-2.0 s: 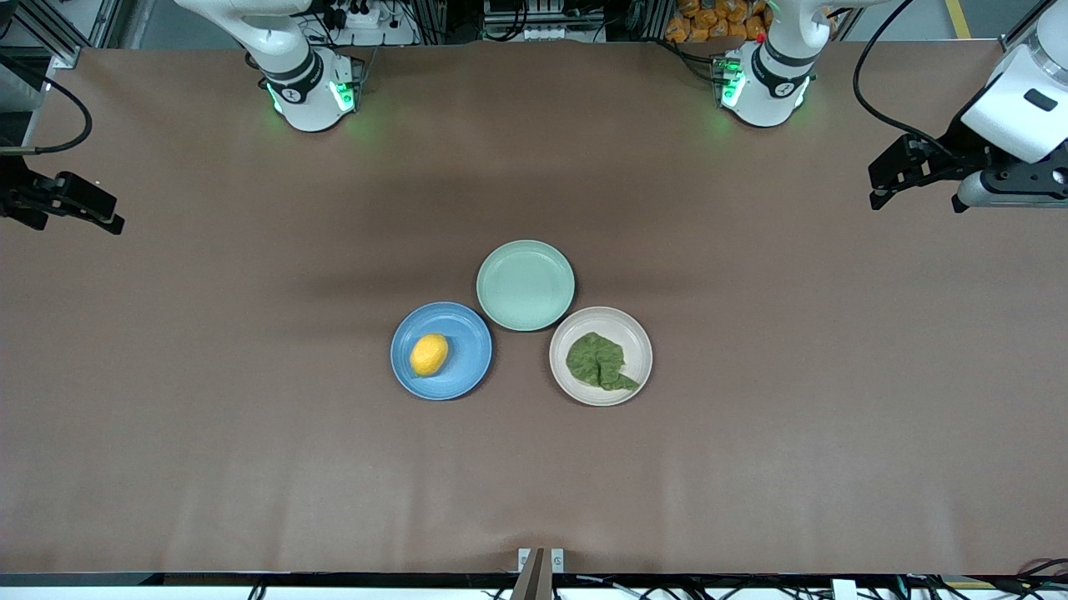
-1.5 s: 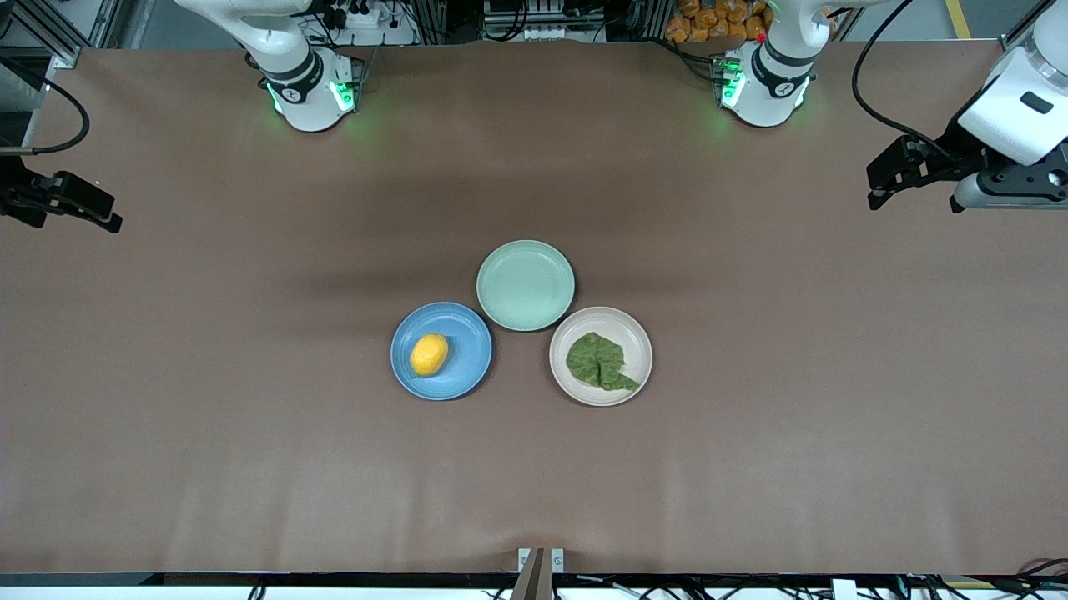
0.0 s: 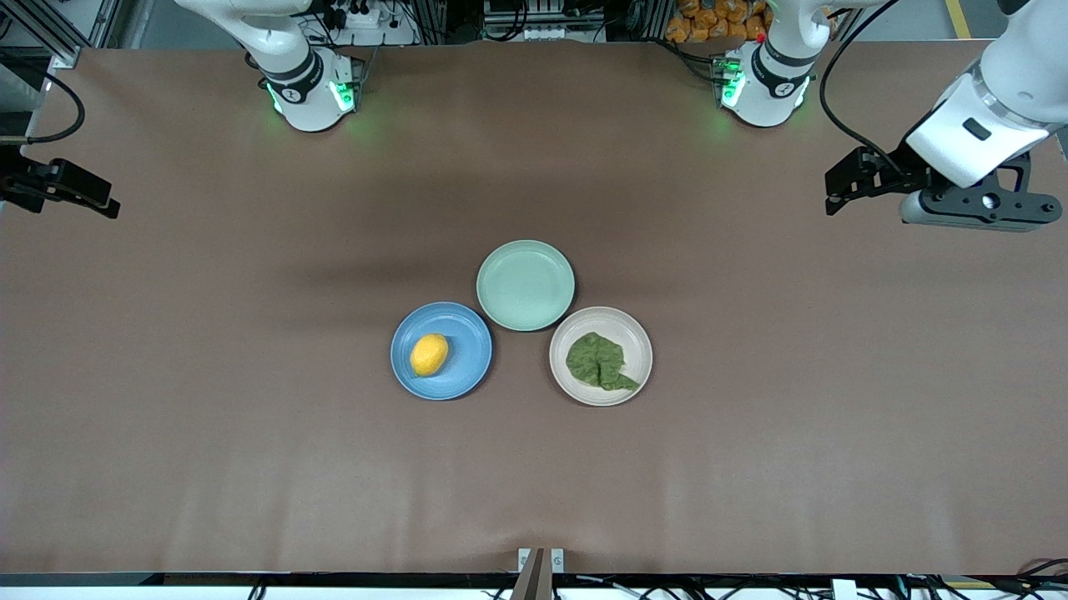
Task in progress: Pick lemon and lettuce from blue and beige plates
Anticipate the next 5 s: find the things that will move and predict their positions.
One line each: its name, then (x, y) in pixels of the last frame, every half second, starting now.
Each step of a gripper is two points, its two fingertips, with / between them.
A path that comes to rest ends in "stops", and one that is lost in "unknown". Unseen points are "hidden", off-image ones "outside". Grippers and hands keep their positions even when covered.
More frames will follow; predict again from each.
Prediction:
robot's left gripper: (831, 210)/(900, 216) (825, 214)/(895, 221) (835, 221)/(906, 228) (827, 242)/(893, 248) (720, 269)/(781, 277) (683, 301)/(739, 307) (640, 347)/(691, 353) (611, 362)/(660, 366) (596, 375)/(642, 378) (585, 377)/(630, 378) (589, 379)/(628, 379)
robot's right gripper: (45, 206)/(115, 211) (45, 206)/(115, 211) (46, 203)/(115, 208) (45, 203)/(115, 208) (59, 208)/(127, 212) (130, 249)/(191, 258) (216, 305)/(269, 318) (300, 337)/(345, 357) (351, 347)/(391, 373) (385, 353)/(420, 379) (399, 347)/(434, 373)

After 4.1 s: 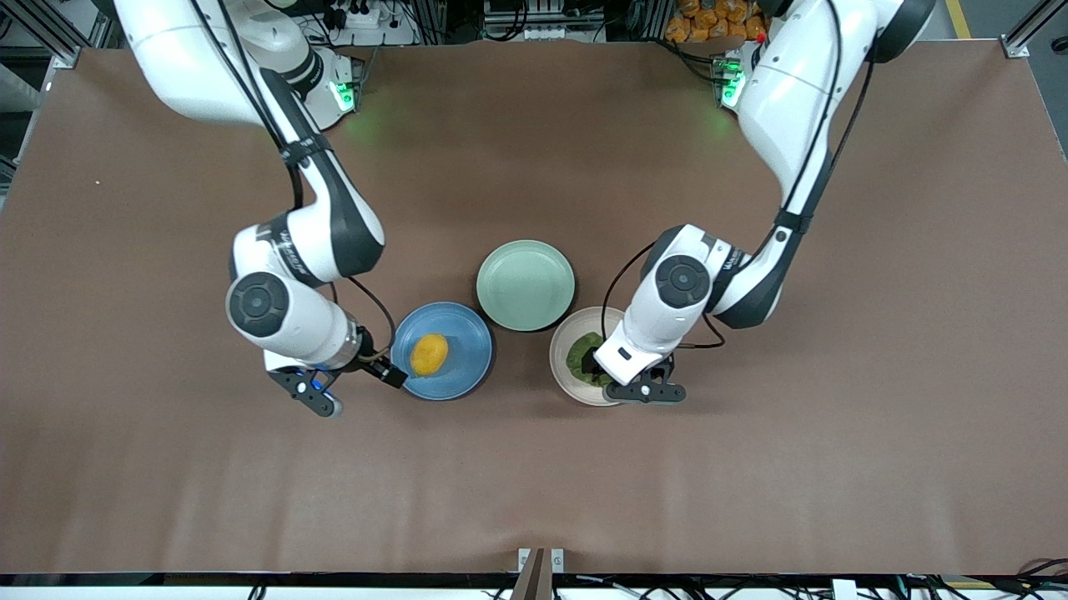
yellow lemon: (429, 355) (429, 355) (429, 355) (429, 355) (420, 356) (412, 356) (403, 357) (356, 355) (310, 353) (268, 351) (242, 350)
green lettuce leaf: (599, 362) (599, 362) (599, 362) (599, 362) (628, 364) (656, 366) (685, 368) (712, 369) (740, 370) (761, 370) (762, 370)
robot's left gripper: (594, 377)/(640, 379) (586, 377)/(630, 379) (591, 380)/(622, 379) (602, 382)/(603, 382) (608, 378)/(609, 378) (631, 374)/(631, 374) (692, 385)/(693, 385) (754, 392)/(755, 392) (777, 378)/(794, 381) (758, 359)/(807, 366) (784, 320)/(833, 322)
robot's right gripper: (359, 349)/(398, 376) (388, 352)/(424, 378) (402, 347)/(437, 372) (408, 348)/(442, 371) (414, 353)/(437, 368) (412, 355)/(434, 370) (387, 358)/(413, 371) (322, 353)/(352, 362) (281, 354)/(312, 360) (254, 359)/(285, 363) (221, 359)/(254, 360)

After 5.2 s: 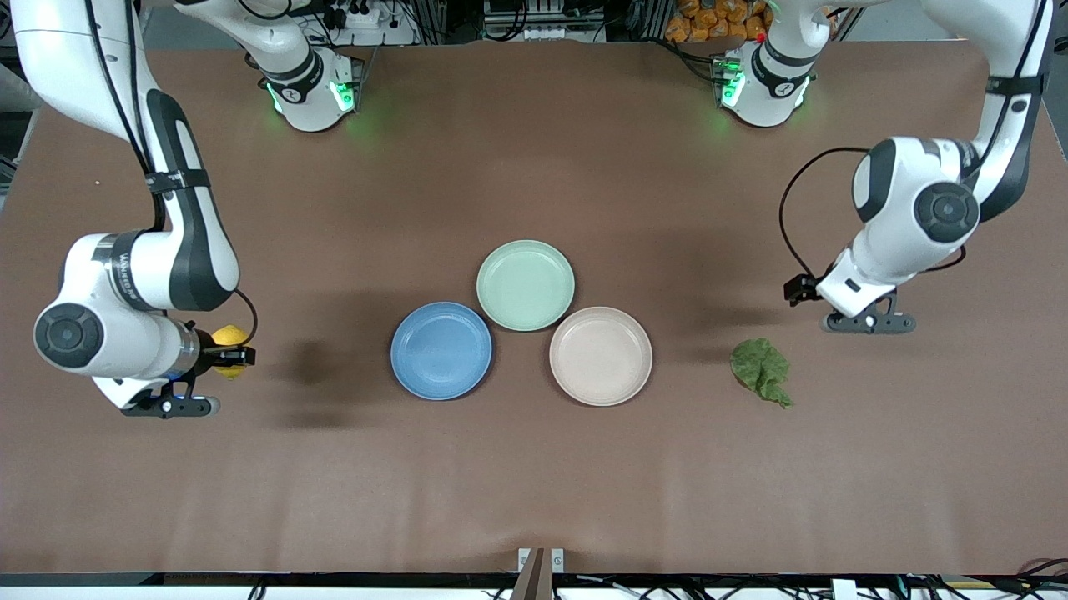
yellow lemon: (230, 350) (245, 343) (253, 337) stops
robot's left gripper: (794, 302)/(843, 303) (796, 284)/(848, 285) (816, 301)/(872, 299) (861, 283)/(923, 279) (903, 248)/(971, 244) (904, 218)/(975, 214) (893, 203)/(964, 200) stops
robot's right gripper: (215, 359)/(248, 359) (231, 349)/(261, 349) (239, 344)/(267, 343) (247, 340)/(275, 339) (241, 341)/(279, 339) (213, 336)/(261, 335) (187, 334)/(240, 331) (145, 307)/(203, 305) (106, 282)/(169, 281) (54, 252)/(126, 252) (51, 229)/(123, 227)

